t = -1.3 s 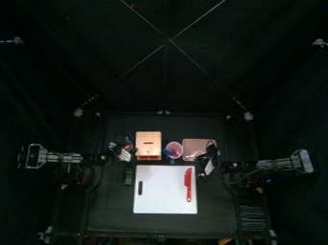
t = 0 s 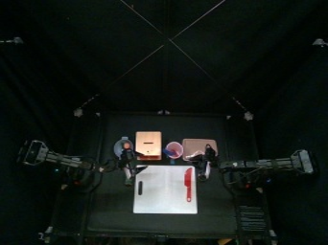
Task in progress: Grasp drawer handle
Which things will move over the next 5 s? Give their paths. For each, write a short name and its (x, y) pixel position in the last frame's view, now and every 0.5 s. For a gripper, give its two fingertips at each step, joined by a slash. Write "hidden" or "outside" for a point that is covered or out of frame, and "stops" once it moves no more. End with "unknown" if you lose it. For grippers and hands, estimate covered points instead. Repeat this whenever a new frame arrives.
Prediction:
robot's left gripper: (143, 157)/(146, 168) (145, 157)/(148, 169) (145, 155)/(149, 167) (147, 158)/(149, 169) (148, 157)/(149, 165) (143, 149)/(145, 155) (138, 152)/(140, 158) (135, 156)/(137, 161) (134, 158)/(136, 163) (134, 161)/(136, 165) (136, 165)/(138, 166)
robot's right gripper: (189, 165)/(191, 159) (187, 165)/(188, 158) (184, 169)/(185, 162) (180, 171)/(181, 165) (177, 173)/(178, 166) (166, 180)/(167, 173) (152, 174)/(154, 168) (142, 167)/(144, 161) (140, 158)/(140, 157) (140, 150)/(141, 149) (140, 150)/(141, 149)

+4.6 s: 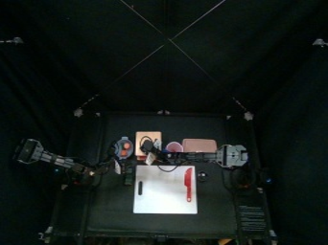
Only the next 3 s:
robot's left gripper: (134, 162)/(136, 165) (137, 166)/(139, 167) (139, 163)/(142, 164) (143, 162)/(148, 162) (145, 159)/(151, 159) stops

